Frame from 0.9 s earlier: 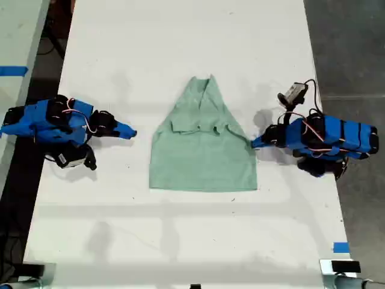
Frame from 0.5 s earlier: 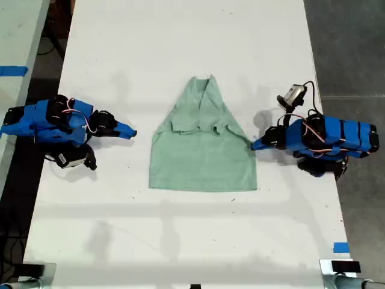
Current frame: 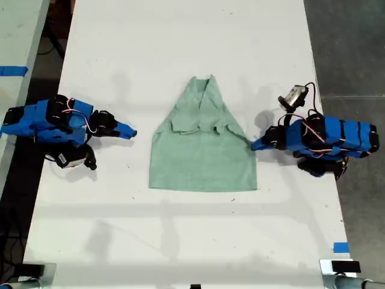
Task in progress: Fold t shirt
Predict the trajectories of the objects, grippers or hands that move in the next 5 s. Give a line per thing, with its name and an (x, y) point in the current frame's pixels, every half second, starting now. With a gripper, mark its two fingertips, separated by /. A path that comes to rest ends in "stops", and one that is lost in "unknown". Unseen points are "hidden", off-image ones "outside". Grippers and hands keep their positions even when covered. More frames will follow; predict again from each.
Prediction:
robot's right gripper: (254, 147)/(255, 147) (250, 148)/(258, 150) (257, 163)/(265, 165) (237, 153)/(238, 153) (205, 162)/(214, 160) (232, 150)/(234, 150) (252, 154)/(252, 154) (255, 153)/(256, 153) stops

